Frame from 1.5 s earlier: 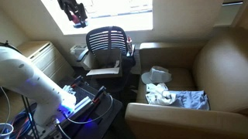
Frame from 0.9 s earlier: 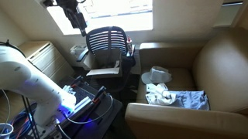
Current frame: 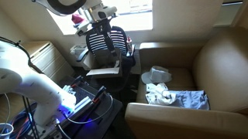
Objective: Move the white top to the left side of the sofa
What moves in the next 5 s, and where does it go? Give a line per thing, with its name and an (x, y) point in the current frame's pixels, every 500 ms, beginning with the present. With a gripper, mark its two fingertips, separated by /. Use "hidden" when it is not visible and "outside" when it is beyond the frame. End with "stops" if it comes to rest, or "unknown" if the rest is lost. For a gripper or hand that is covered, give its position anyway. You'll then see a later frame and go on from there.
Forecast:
gripper: (116, 54)/(113, 48) (125, 60)/(124, 52) (148, 68)/(149, 57) (143, 76)/(145, 65) (158, 79)/(163, 67) (168, 81)/(175, 71) (168, 83)/(174, 73) (180, 103)/(187, 93) (179, 100)/(187, 91) (178, 99)/(185, 90) (176, 104)/(180, 94)

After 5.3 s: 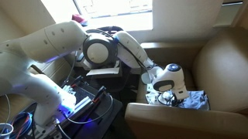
gripper: (177, 108)/(182, 98) (176, 107)/(180, 98) (186, 105)/(188, 94) (186, 103)/(188, 92) (185, 96)/(183, 85) (181, 88)/(177, 78) (174, 90)/(171, 80) (173, 97)/(169, 87) (172, 97)/(169, 87) (171, 98)/(169, 88) (170, 97)/(169, 89)

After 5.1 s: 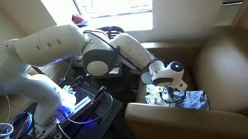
gripper: (170, 96)/(169, 89) (169, 93)/(169, 92) (173, 96)/(172, 92) (175, 99)/(173, 91) (174, 100)/(171, 90) (174, 100)/(171, 91) (173, 106)/(170, 96) (172, 104)/(170, 96) (172, 100)/(172, 97) (169, 92)/(169, 92) (176, 96)/(176, 90)

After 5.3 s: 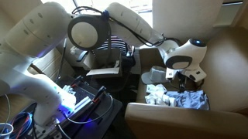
white top: (159, 97) (159, 97) (159, 97) (160, 97) (162, 97) (163, 97) (163, 97) (164, 97) (167, 95) (172, 93) (187, 82)
gripper: (180, 93)/(180, 85) (162, 88)/(163, 78) (155, 91)/(156, 83) (146, 108)/(148, 101) (158, 108)/(161, 102) (167, 104)/(171, 96) (165, 105)/(167, 100) (169, 103)/(170, 103) (182, 93)/(182, 93) (185, 84)/(185, 84) (201, 65)/(201, 65)

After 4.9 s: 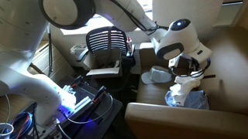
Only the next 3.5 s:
white top: (186, 86) (188, 58) (185, 57) (167, 41) (159, 51) (157, 63) (156, 67) (153, 73)
gripper: (199, 69)/(199, 69) (195, 34)/(195, 34) (187, 32)/(187, 32) (171, 20)/(171, 20) (160, 34)/(160, 34) (154, 49)/(154, 49) (152, 53)/(152, 53) (149, 64)/(148, 63)

